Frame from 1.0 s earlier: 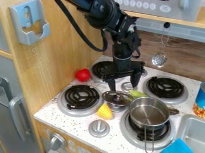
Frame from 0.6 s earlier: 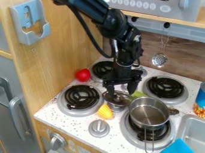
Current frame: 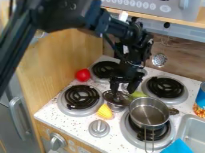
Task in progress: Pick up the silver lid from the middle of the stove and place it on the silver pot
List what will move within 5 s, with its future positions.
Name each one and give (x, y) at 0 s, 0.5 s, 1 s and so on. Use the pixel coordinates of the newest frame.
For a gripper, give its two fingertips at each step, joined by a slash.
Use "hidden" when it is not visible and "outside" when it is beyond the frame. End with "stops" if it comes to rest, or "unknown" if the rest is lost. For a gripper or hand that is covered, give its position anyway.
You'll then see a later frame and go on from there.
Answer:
silver lid: (118, 98) (118, 98) (118, 98) (118, 98) (115, 93) (121, 91) (136, 96) (152, 101) (162, 106) (166, 112) (170, 115)
silver pot: (149, 115) (149, 115) (149, 115) (149, 115) (149, 115) (152, 117) (157, 119) (163, 122) (166, 123) stops
black robot gripper: (114, 94)/(130, 93) (114, 94)/(130, 94) (116, 97)/(127, 98) (116, 97)/(122, 98) (112, 92)/(118, 93) (118, 90)/(125, 92) (133, 95)/(140, 97) (148, 100)/(155, 102) (158, 106)/(166, 107) (162, 111)/(170, 113) (166, 114)/(174, 116)

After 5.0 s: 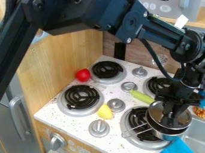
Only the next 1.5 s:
silver lid: (170, 115) (166, 117) (163, 120) (160, 122)
black robot gripper: (166, 114)/(174, 116) (160, 114)/(173, 116) (153, 114)/(172, 116) (148, 114)/(171, 117)

